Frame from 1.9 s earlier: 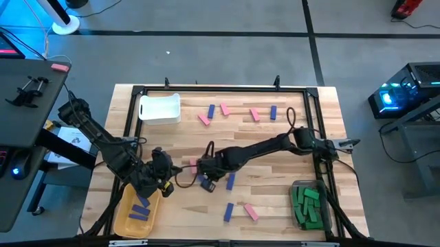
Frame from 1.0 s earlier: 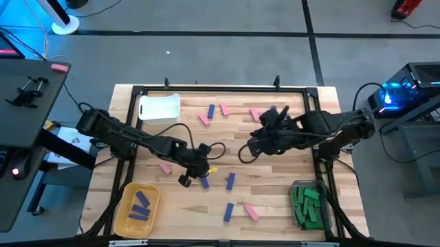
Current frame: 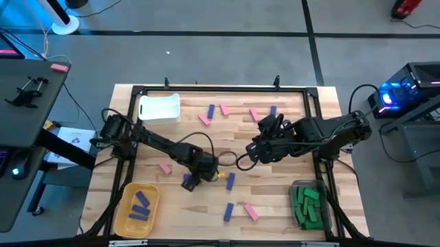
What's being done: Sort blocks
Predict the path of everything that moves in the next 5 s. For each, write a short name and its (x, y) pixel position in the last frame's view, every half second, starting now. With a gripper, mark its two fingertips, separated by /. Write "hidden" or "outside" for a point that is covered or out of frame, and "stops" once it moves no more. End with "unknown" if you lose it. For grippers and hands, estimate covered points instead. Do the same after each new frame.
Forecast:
blue block: (190, 178) (190, 178) (192, 176) (194, 177) (180, 180) (149, 198) (143, 209) (144, 213) stops
robot's left gripper: (206, 173)/(201, 181) (191, 168)/(189, 177) (188, 171)/(188, 180) (190, 173)/(189, 182) (174, 178)/(174, 180) (140, 200)/(140, 202) (132, 203)/(133, 213) (155, 182)/(155, 193) (182, 148)/(183, 162) (186, 143)/(187, 156) (186, 143)/(187, 156)
robot's right gripper: (257, 137)/(257, 137) (257, 135)/(257, 135) (257, 134)/(257, 134) (257, 134)/(257, 134) (256, 133)/(256, 133) (235, 133)/(235, 133) (238, 143)/(238, 143) (238, 159)/(238, 158) (223, 185)/(234, 184) (231, 177)/(238, 178) (230, 182)/(237, 182)

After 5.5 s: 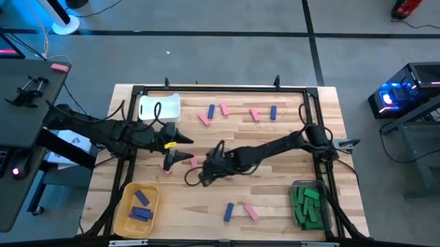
blue block: hidden (213, 184) (225, 191) (224, 191) (222, 190) (218, 188) (206, 189) (180, 195) (154, 200) hidden (148, 195)
robot's left gripper: (194, 143)/(194, 156) (198, 158)/(197, 173) (225, 176)/(220, 191) (226, 183)/(220, 194) (224, 185)/(220, 193) (221, 188)/(221, 189) (203, 178)/(203, 179) (140, 208)/(140, 209) (133, 206)/(135, 211) (162, 197)/(165, 207) (198, 168)/(200, 179)
robot's right gripper: (210, 172)/(210, 172) (214, 182)/(214, 182) (228, 189)/(228, 189) (224, 188)/(224, 188) (221, 187)/(221, 187) (219, 185)/(219, 185) (227, 175)/(229, 168) (239, 170)/(241, 160) (247, 170)/(248, 160) (255, 195)/(256, 185) (230, 218)/(238, 212)

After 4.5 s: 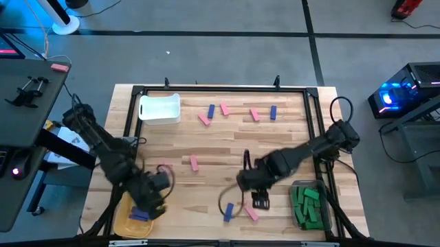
blue block: (228, 212) (228, 212) hidden hidden (230, 213) hidden (210, 135) (214, 120) (210, 122) (202, 131) (173, 172)
robot's left gripper: (162, 197)/(165, 207) (198, 168)/(200, 179) (194, 158)/(193, 169) (197, 156)/(196, 168) (199, 155)/(197, 166) (184, 140)/(182, 153) (199, 138)/(200, 151) (204, 125)/(210, 135) (207, 116)/(214, 125) (210, 120)/(211, 122) (187, 145)/(188, 146)
robot's right gripper: (255, 195)/(256, 185) (230, 218)/(238, 212) (229, 213)/(238, 215) (229, 209)/(239, 211) (236, 209)/(237, 210) (218, 171)/(218, 171) (210, 132)/(210, 132) (215, 113)/(215, 113) (211, 115)/(211, 115) (208, 116)/(210, 115) (224, 112)/(232, 106)

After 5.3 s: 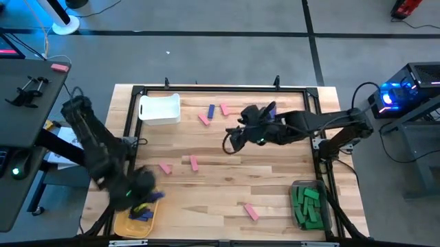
blue block: (155, 196) (136, 217) (136, 224) stops
blue block: (211, 111) (211, 111) (211, 111) (211, 111) (211, 111) (211, 111) (211, 111) (210, 111) (210, 107) (214, 92) hidden
robot's left gripper: (156, 198)/(156, 199) (131, 213)/(132, 217) (144, 192)/(146, 203) (196, 136)/(200, 145) (208, 111)/(215, 117) (212, 104)/(220, 109) (206, 106)/(214, 109) (205, 109)/(213, 112) (205, 111)/(207, 112) (214, 89)/(215, 91) (222, 92)/(223, 95)
robot's right gripper: (230, 127)/(238, 120) (228, 129)/(236, 123) (227, 132)/(235, 126) (226, 130)/(234, 128) (240, 101)/(249, 97) (254, 85)/(262, 80) (255, 86)/(263, 81) (255, 85)/(263, 80) (256, 83)/(264, 79) (246, 87)/(254, 84) (231, 94)/(239, 91)

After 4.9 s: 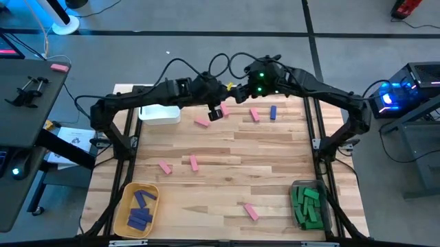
blue block: hidden hidden hidden hidden (217, 123) (185, 165) (163, 185) (158, 193) (158, 196) (162, 193) (161, 190)
robot's left gripper: (222, 93)/(223, 96) (227, 94)/(228, 97) (228, 94)/(228, 97) (210, 95)/(213, 104) (177, 122)/(182, 129) (161, 119)/(164, 127) (159, 121)/(160, 130) (165, 125)/(166, 134) (164, 142)/(164, 151) (148, 176)/(146, 186) (160, 182)/(159, 192)
robot's right gripper: (231, 92)/(238, 89) (230, 95)/(237, 93) (233, 94)/(234, 93) (243, 85)/(243, 85) (225, 117)/(225, 117) (184, 165)/(184, 165) (166, 182)/(166, 182) (157, 192)/(157, 192) (159, 193)/(159, 193) (166, 182)/(166, 182) (166, 182)/(166, 182)

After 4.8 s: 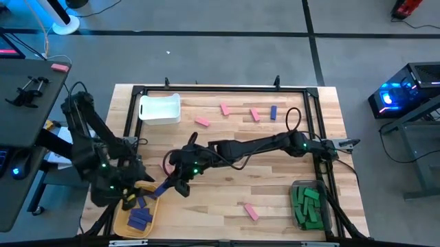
blue block: (161, 189) (161, 190) (158, 190) (143, 197) (136, 204) (147, 201) stops
robot's left gripper: (155, 181)/(154, 192) (160, 190)/(159, 200) (160, 192)/(160, 193) (131, 203)/(131, 204) (129, 208)/(130, 212) (132, 196)/(131, 206) (166, 144)/(169, 151) (204, 87)/(207, 87) (202, 62)/(202, 62) (197, 60)/(197, 61) (199, 61)/(199, 62)
robot's right gripper: (166, 182)/(166, 182) (165, 182)/(165, 182) (165, 183)/(165, 183) (174, 164)/(176, 156) (181, 163)/(184, 155) (187, 154)/(192, 147) (229, 112)/(236, 106) (250, 72)/(255, 68) (263, 94)/(269, 92) (271, 110)/(279, 110) (273, 108)/(280, 108)

